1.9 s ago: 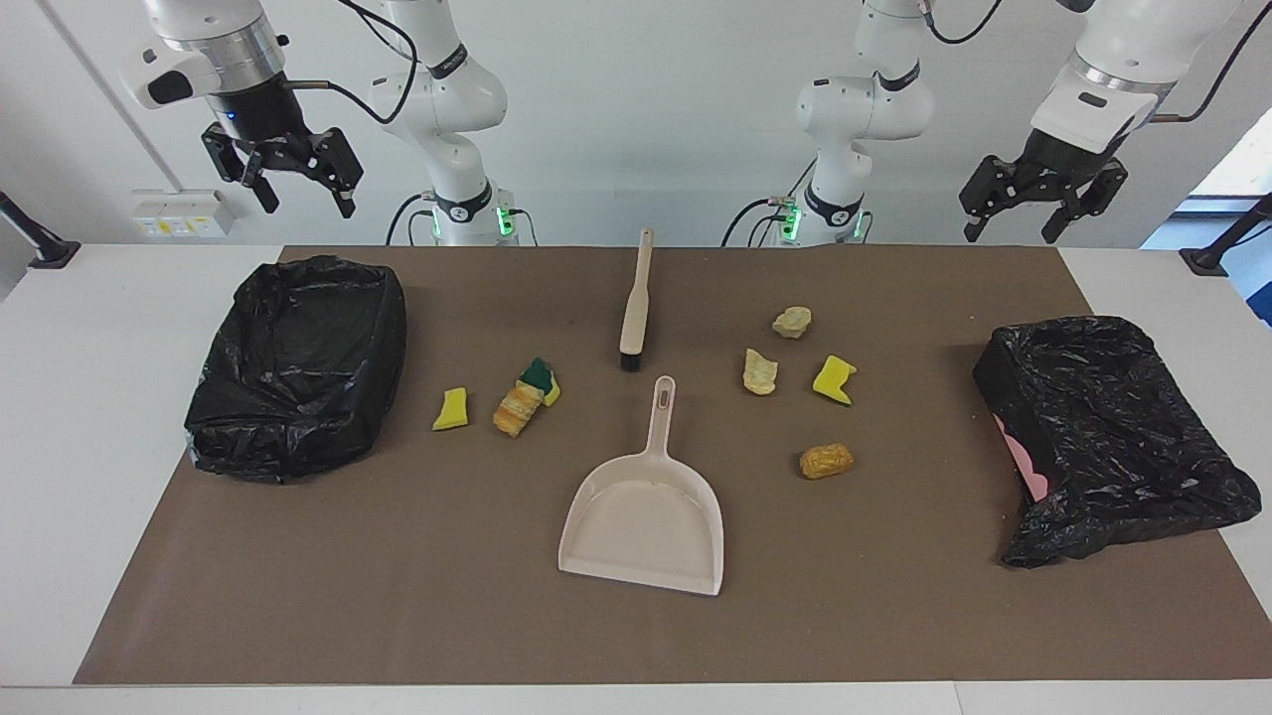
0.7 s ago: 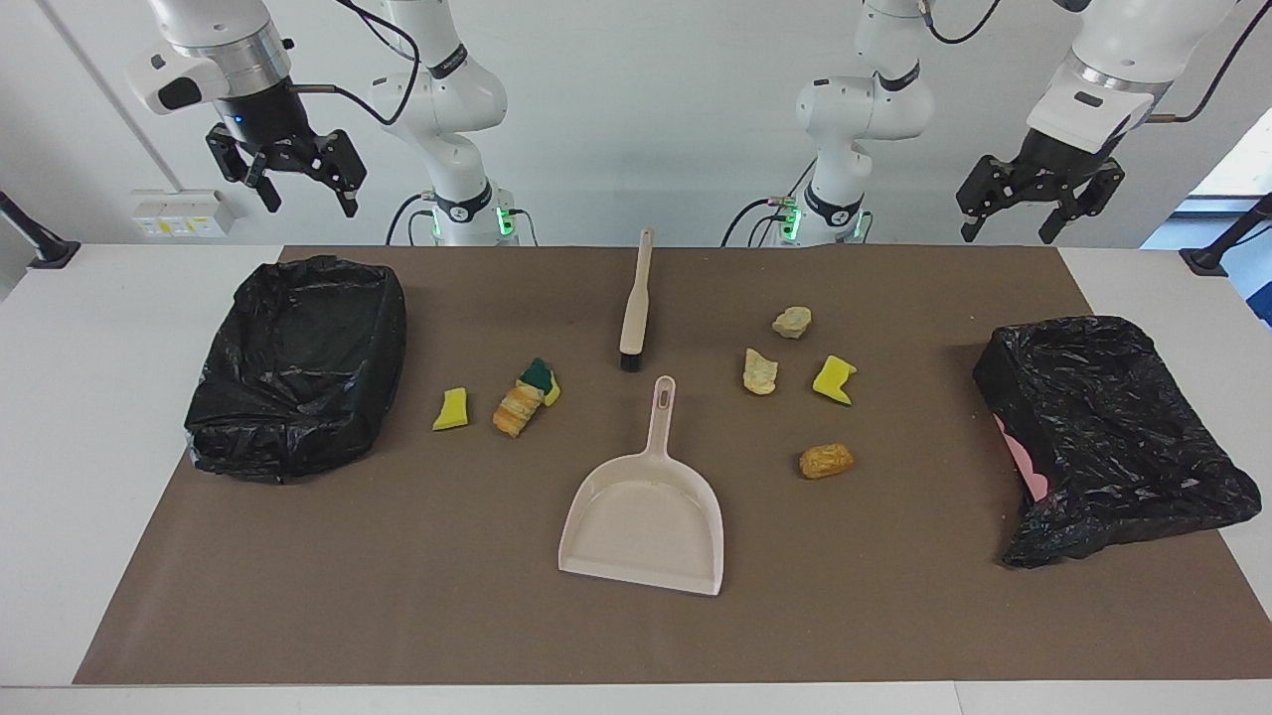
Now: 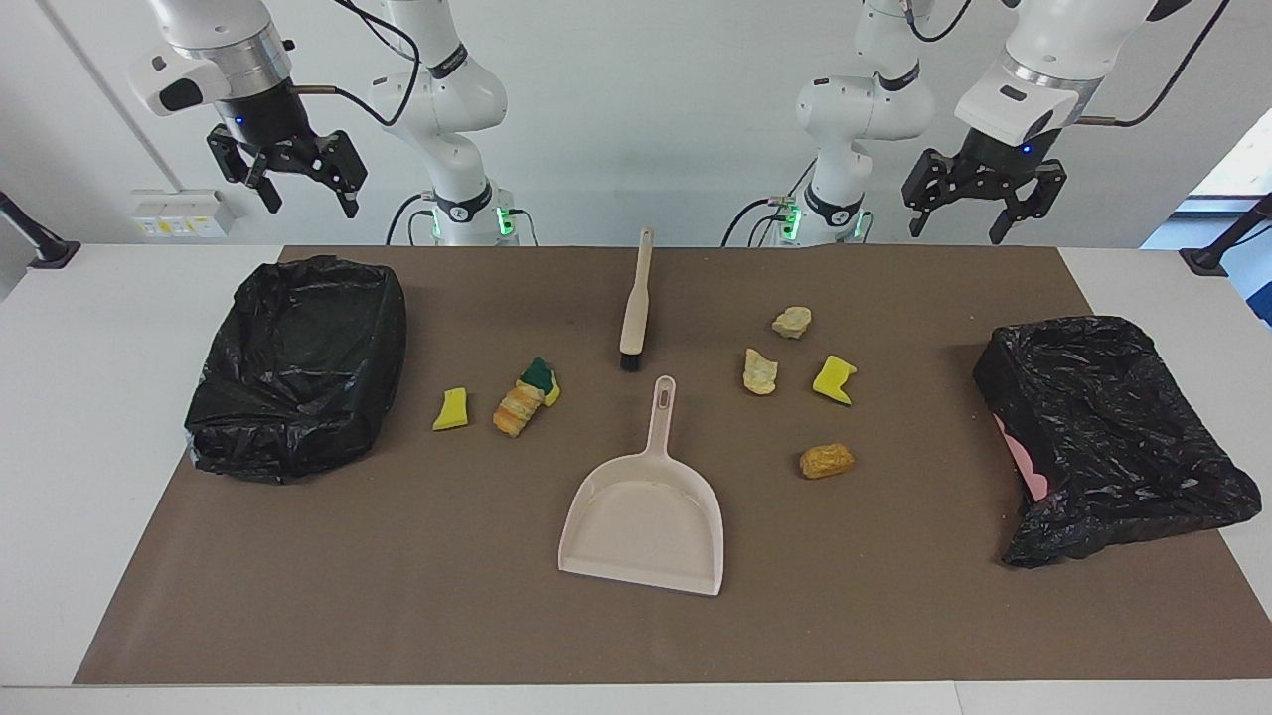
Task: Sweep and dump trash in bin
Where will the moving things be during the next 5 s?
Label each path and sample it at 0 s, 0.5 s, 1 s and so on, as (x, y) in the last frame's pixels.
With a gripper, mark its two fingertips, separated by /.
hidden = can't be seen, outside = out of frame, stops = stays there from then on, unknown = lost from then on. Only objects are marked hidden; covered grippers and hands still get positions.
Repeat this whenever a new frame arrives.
beige dustpan: (644, 510) (644, 510) (644, 510) (644, 510) (644, 510) (644, 510) (644, 510) (645, 517) (634, 514) (608, 468) (600, 414)
beige hand brush: (636, 306) (636, 306) (636, 306) (636, 306) (636, 306) hidden hidden hidden hidden (697, 323) (774, 332)
robot's left gripper: (919, 232)/(993, 238) (887, 223)/(959, 234) (797, 207)/(861, 225) (687, 226)/(742, 242) (644, 239)/(693, 253) (619, 246)/(663, 261) (613, 249)/(655, 260) (622, 252)/(654, 261) (641, 256)/(654, 259) (685, 260)/(700, 261) (760, 262)/(776, 259)
robot's right gripper: (280, 208)/(350, 213) (297, 238)/(366, 242) (375, 340)/(442, 339) (474, 396)/(536, 400) (581, 413)/(639, 423) (634, 414)/(691, 420) (632, 424)/(681, 429) (649, 427)/(668, 428) (595, 439)/(614, 432) (513, 395)/(527, 380) (500, 382)/(510, 365)

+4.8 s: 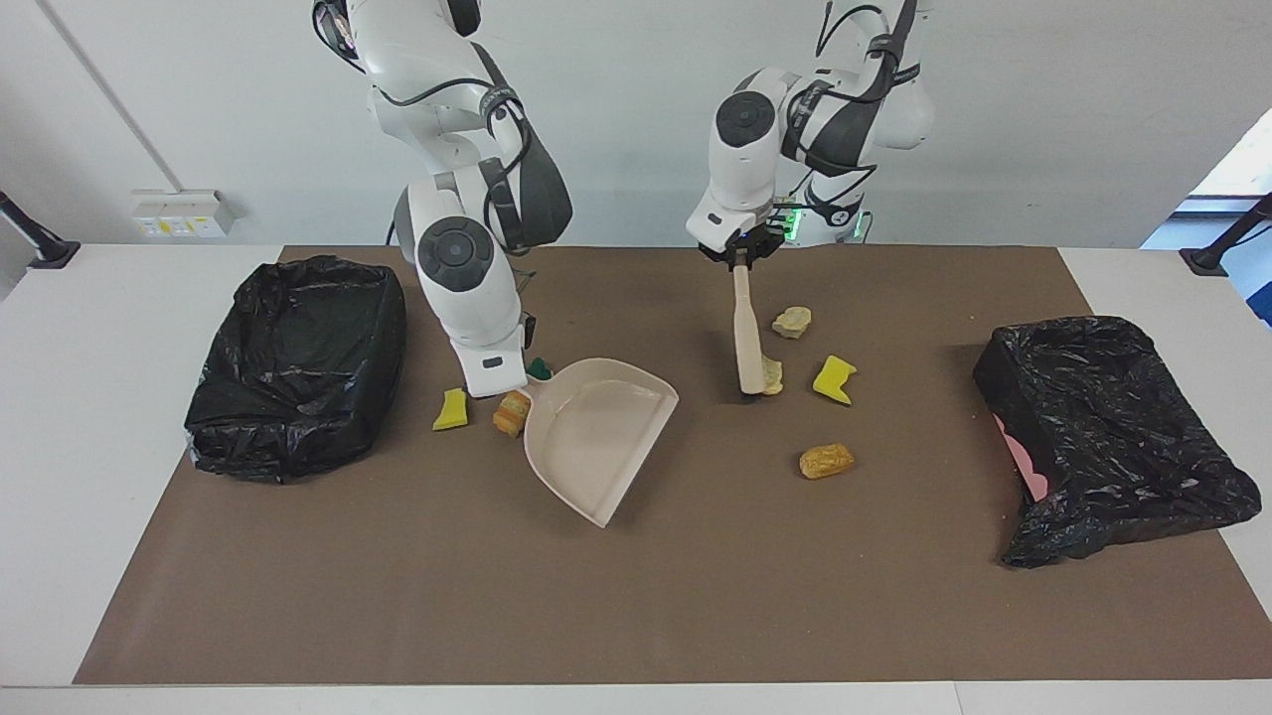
beige dustpan: (592, 429) (609, 397) (638, 376) (669, 368) stops
beige hand brush: (747, 334) (804, 331) (847, 326) (852, 319) (823, 311) (808, 317) (790, 353) (740, 354) (746, 359) (810, 390) (856, 426)
pale bread chunk: (791, 322) (791, 322) (791, 322) (791, 322) (792, 322) (782, 328) (753, 344) (711, 338) (697, 341) (699, 346) (702, 350)
small croissant piece: (765, 373) (769, 375) (771, 375) (771, 375) (771, 375) (769, 376) (762, 377) (713, 387) (685, 392) stops
notched yellow sponge piece: (833, 379) (833, 379) (833, 379) (833, 379) (833, 379) (821, 389) (789, 413) (742, 421) (736, 430) (741, 447) (739, 449)
robot's left gripper: (729, 268)/(745, 267) (779, 264)/(794, 260) (822, 266)/(837, 259) (813, 276)/(826, 269) (762, 256)/(773, 248) (763, 282)/(773, 274) (744, 304)/(756, 299) (706, 293)/(720, 292) (738, 285)/(753, 286) (804, 311)/(819, 315) (876, 355)/(894, 360)
robot's right gripper: (503, 385)/(515, 369) (515, 370)/(522, 353) (550, 353)/(555, 338) (596, 352)/(599, 337) (608, 353)/(612, 339) (607, 353)/(611, 339) (607, 353)/(611, 339) (603, 350)/(607, 336) stops

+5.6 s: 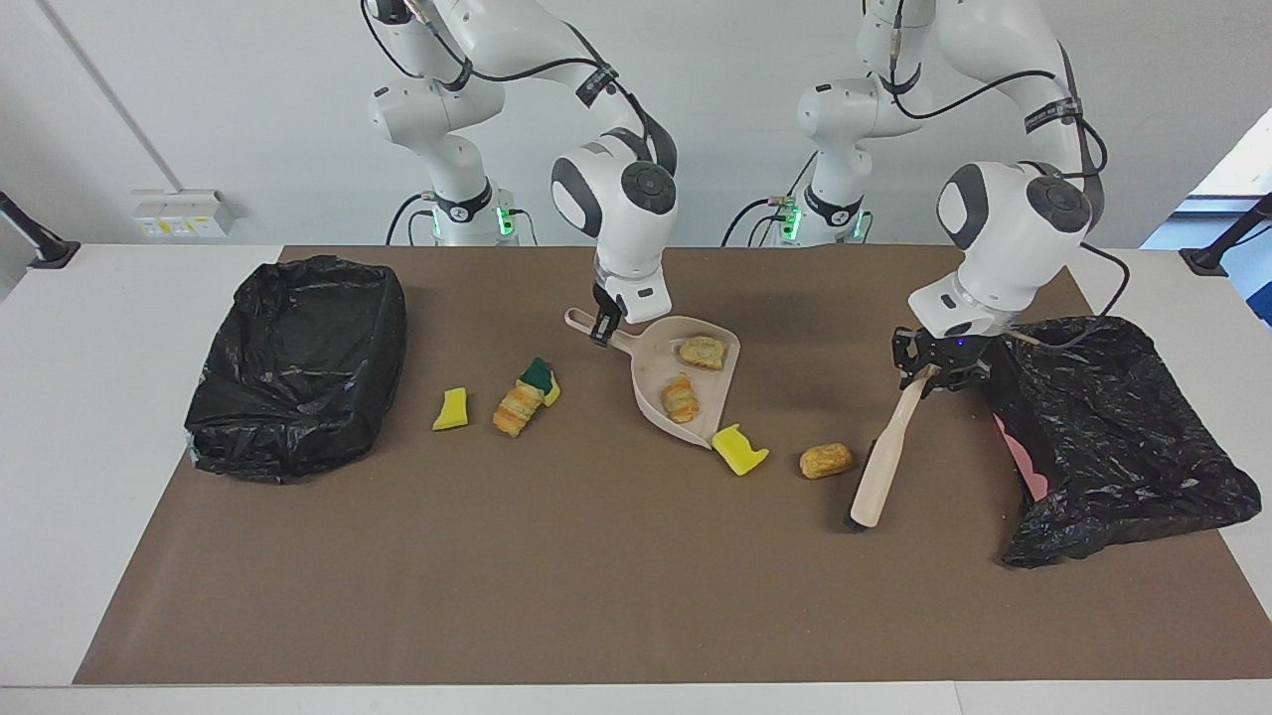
beige dustpan: (676, 369) (676, 369) (675, 371) (673, 371) (671, 372) (657, 374) (603, 376) (531, 366) (393, 315) (275, 291) (258, 296)
beige hand brush: (884, 457) (829, 449) (764, 410) (725, 383) (729, 381) (730, 379) (723, 367) (710, 348) (678, 308) stops
pale bread chunk: (702, 352) (702, 352) (695, 347) (689, 344) (687, 344) (673, 343) (620, 342) (551, 330) (419, 280) (303, 257) (295, 265)
small croissant piece: (680, 399) (680, 399) (670, 392) (661, 387) (657, 385) (643, 386) (586, 389) (511, 380) (372, 329) (259, 303) (254, 310)
notched yellow sponge piece: (739, 449) (739, 449) (702, 423) (675, 404) (674, 403) (661, 404) (606, 409) (532, 402) (391, 354) (277, 327) (282, 332)
golden brown bread roll: (825, 461) (797, 451) (737, 406) (700, 376) (698, 377) (686, 378) (635, 379) (566, 368) (431, 317) (317, 293) (312, 299)
robot's left gripper: (904, 387)/(921, 395) (854, 385)/(869, 393) (789, 348)/(802, 356) (733, 318)/(747, 324) (726, 314)/(742, 316) (724, 312)/(740, 313) (733, 319)/(749, 319) (695, 283)/(710, 283) (664, 244)/(678, 244) stops
robot's right gripper: (601, 344)/(608, 331) (601, 344)/(607, 331) (600, 345)/(606, 331) (599, 346)/(605, 332) (597, 346)/(604, 333) (594, 348)/(600, 335) (537, 364)/(544, 349) (443, 342)/(452, 326) (280, 282)/(292, 266) (159, 259)/(171, 243) (152, 266)/(160, 250)

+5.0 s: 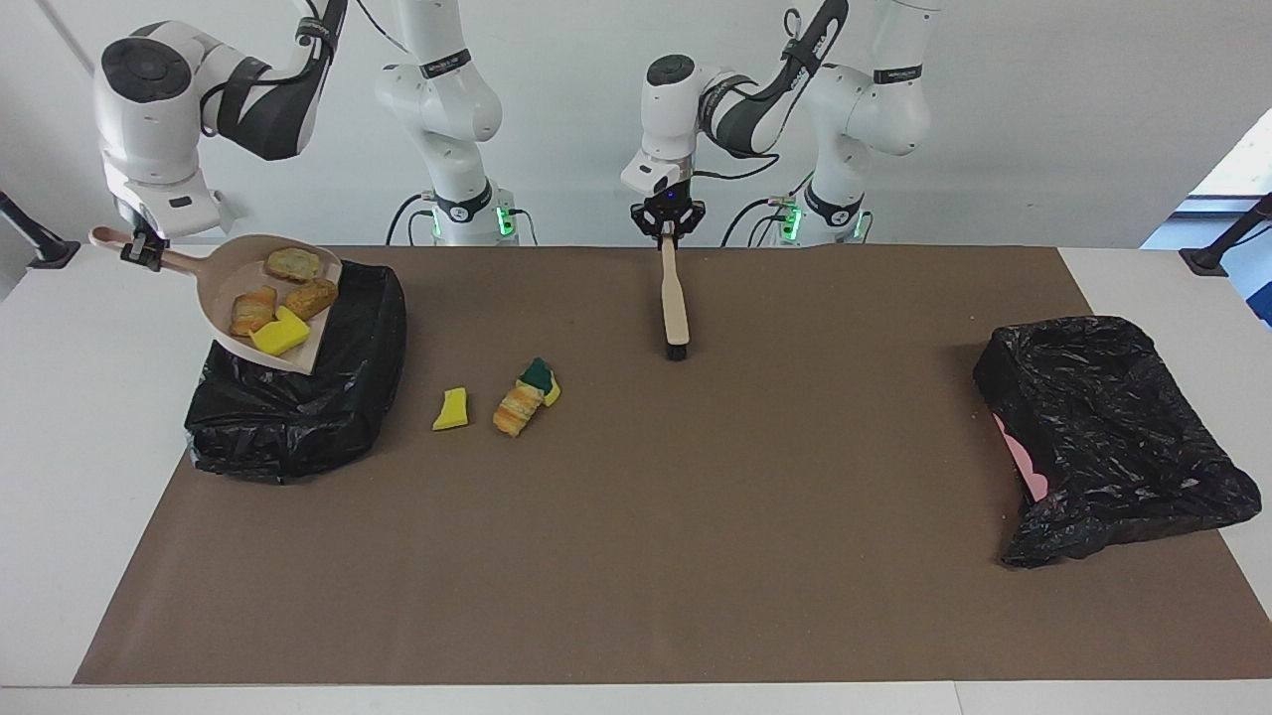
beige dustpan: (258, 296) (254, 302) (237, 249) (282, 231) (408, 296) (517, 394) (617, 475) (675, 506) (699, 512) stops
pale bread chunk: (294, 264) (345, 288) stops
small croissant piece: (252, 310) (319, 333) stops
notched yellow sponge piece: (280, 332) (324, 361) stops
golden brown bread roll: (310, 298) (352, 335) stops
robot's left gripper: (658, 248)/(671, 248) (656, 256)/(682, 255) (675, 281)/(728, 287) (759, 275)/(824, 280) (854, 269)/(924, 272) (946, 248)/(1020, 250) (977, 232)/(1055, 236) (968, 229)/(1045, 234) (987, 222)/(1062, 225) (984, 213)/(1058, 217) (959, 244)/(1033, 249)
robot's right gripper: (151, 266)/(159, 250) (156, 268)/(162, 251) (125, 222)/(132, 205) (163, 154)/(175, 141) (322, 222)/(339, 214) (476, 316)/(495, 310) (598, 383)/(618, 382) (675, 419)/(694, 418) (689, 424)/(716, 423) (658, 409)/(718, 406) (587, 338)/(651, 335)

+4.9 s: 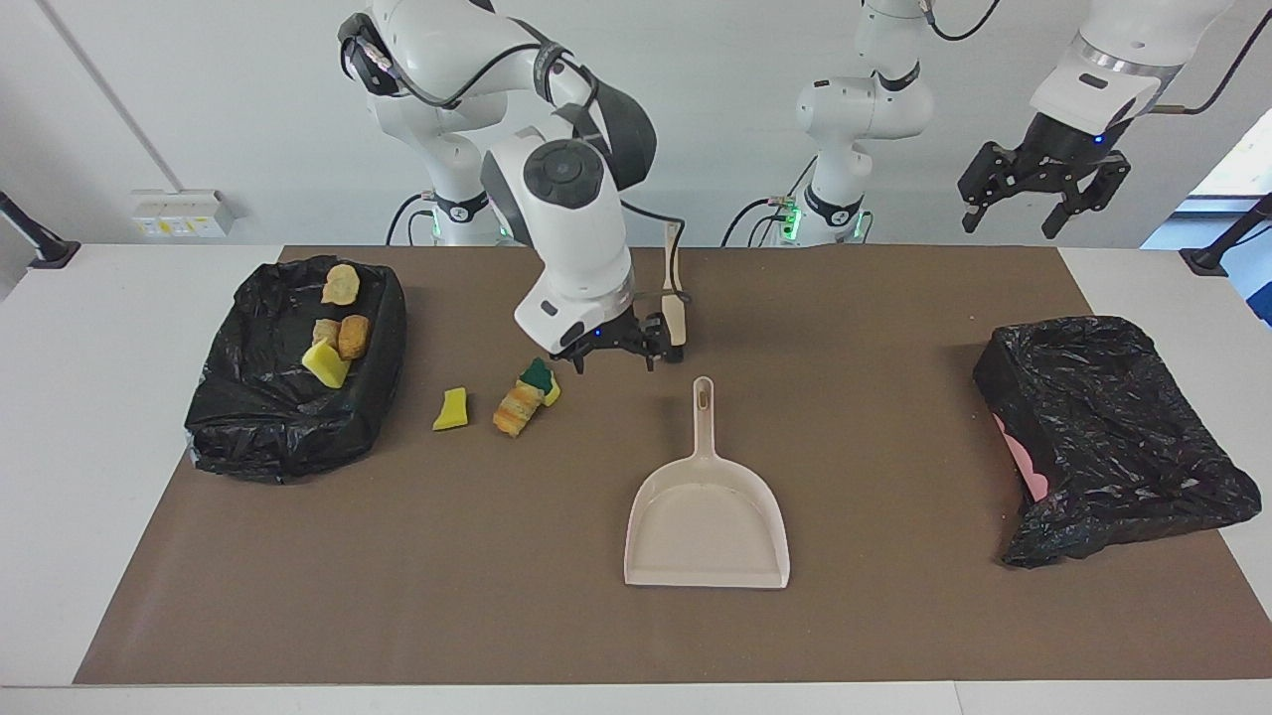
beige dustpan: (706, 514) (706, 514) (706, 514) (706, 514) (706, 514) (703, 515) (694, 517) (694, 502) (703, 464) (695, 412) (670, 389)
beige hand brush: (672, 300) (672, 300) (672, 300) (672, 300) (673, 300) (676, 301) (677, 304) (668, 306) (608, 314) (497, 361) (413, 388)
robot's left gripper: (970, 230)/(1044, 235) (856, 330)/(925, 339) (768, 394)/(831, 406) (700, 413)/(759, 425) (680, 425)/(736, 435) (682, 425)/(734, 434) (694, 432)/(713, 436) (719, 417)/(737, 425) (755, 400)/(770, 413) (762, 369)/(770, 385) (736, 355)/(743, 370)
robot's right gripper: (584, 366)/(648, 363) (629, 254)/(685, 249) (649, 245)/(698, 243) (649, 252)/(696, 249) (654, 253)/(698, 250) (670, 253)/(683, 253) (667, 255)/(681, 255) (658, 258)/(672, 258) (599, 259)/(613, 260) (481, 300)/(497, 302) (396, 327)/(412, 326)

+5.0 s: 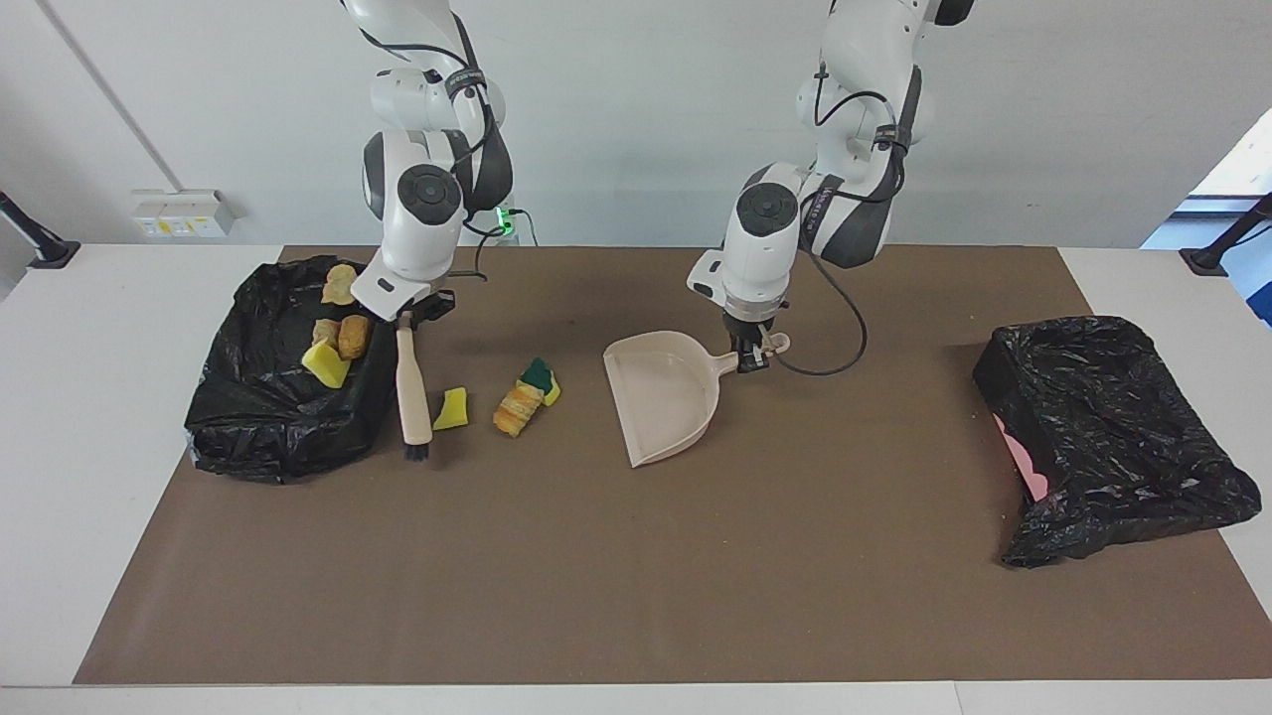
beige dustpan: (670, 389) (674, 385) (677, 382) (686, 382) (707, 388) (770, 382) (876, 367) (996, 359) (1107, 358) (1185, 369) (1200, 357)
beige hand brush: (411, 387) (485, 382) (577, 361) (605, 340) (568, 331) (590, 314) (627, 294) (642, 288) stops
small yellow sponge piece: (451, 409) (508, 394) (603, 371) (659, 359) (669, 369) (729, 360) (830, 346) (947, 341) (1054, 344) (1129, 353) (1133, 346)
striped croissant piece: (519, 407) (556, 403) (626, 394) (679, 388) (699, 392) (761, 386) (867, 371) (987, 362) (1096, 360) (1179, 369) (1179, 363)
green and yellow sponge piece: (541, 379) (568, 374) (618, 354) (648, 338) (657, 348) (716, 338) (811, 324) (921, 321) (1024, 328) (1098, 337) (1117, 322)
robot's left gripper: (736, 356)/(743, 370) (740, 352)/(746, 367) (742, 348)/(748, 362) (745, 349)/(752, 363) (772, 359)/(778, 374) (828, 361)/(835, 377) (952, 332)/(961, 349) (1071, 311)/(1087, 325) (1161, 304)/(1182, 316) (1254, 310)/outside outside
robot's right gripper: (396, 326)/(413, 326) (464, 330)/(479, 327) (554, 310)/(568, 306) (607, 275)/(621, 270) (534, 269)/(549, 264) (564, 264)/(579, 263) (639, 231)/(653, 232) (634, 242)/(647, 243) (631, 249)/(649, 248) (616, 247)/(664, 247) (566, 284)/(620, 289)

